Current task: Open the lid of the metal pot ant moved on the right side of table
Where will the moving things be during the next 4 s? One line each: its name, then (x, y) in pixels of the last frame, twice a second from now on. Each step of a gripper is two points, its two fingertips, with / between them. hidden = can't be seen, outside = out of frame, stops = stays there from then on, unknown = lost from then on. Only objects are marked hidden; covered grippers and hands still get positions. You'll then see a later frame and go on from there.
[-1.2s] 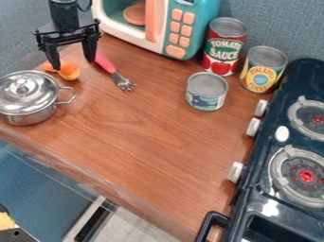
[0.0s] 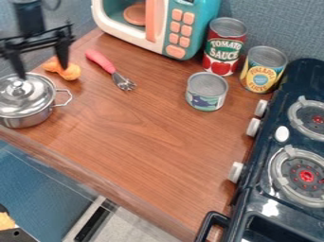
metal pot lid: (19, 93) (19, 93) (19, 93) (19, 93) (25, 98) (64, 96) (140, 122) (178, 154) (186, 173)
metal pot: (21, 102) (21, 102) (21, 102) (21, 102) (26, 106) (28, 108) stops
black robot gripper: (23, 79)/(65, 69) (4, 97)/(37, 88) (3, 98)/(35, 90) (11, 95)/(28, 92) (19, 98)/(33, 94) (56, 93)/(71, 90) (132, 119)/(147, 118) (172, 152)/(187, 153) (176, 169)/(195, 172)

